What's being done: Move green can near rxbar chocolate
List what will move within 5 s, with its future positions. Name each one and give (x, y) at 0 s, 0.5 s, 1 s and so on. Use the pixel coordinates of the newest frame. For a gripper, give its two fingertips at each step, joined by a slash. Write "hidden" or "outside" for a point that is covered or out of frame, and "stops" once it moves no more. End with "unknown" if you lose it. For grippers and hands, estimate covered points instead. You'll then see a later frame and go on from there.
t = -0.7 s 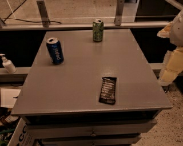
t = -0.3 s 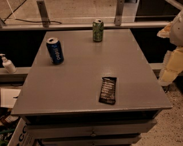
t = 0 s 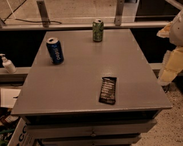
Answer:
robot gripper: (162, 83)/(157, 34) (147, 81)/(145, 39) (135, 76)/(136, 40) (125, 67)/(129, 37) (119, 56)/(125, 32) (113, 53)/(122, 30) (108, 49)/(120, 29) (102, 46)/(117, 28) (97, 43)/(112, 27) (92, 39)/(107, 26) (90, 34)/(103, 24)

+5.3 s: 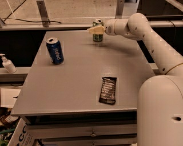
green soda can: (98, 31) (100, 30) (103, 29) (105, 36) (110, 45) (117, 57) (122, 62) (125, 65) stops
robot gripper: (88, 31)/(100, 23) (93, 29)/(98, 25) (97, 28)/(102, 24) (99, 35)/(103, 29) (104, 45)/(109, 38) (111, 57)/(117, 48) (116, 63)/(122, 53) (119, 65)/(125, 55) (121, 66)/(126, 56) (121, 66)/(126, 56) (122, 71)/(126, 55)

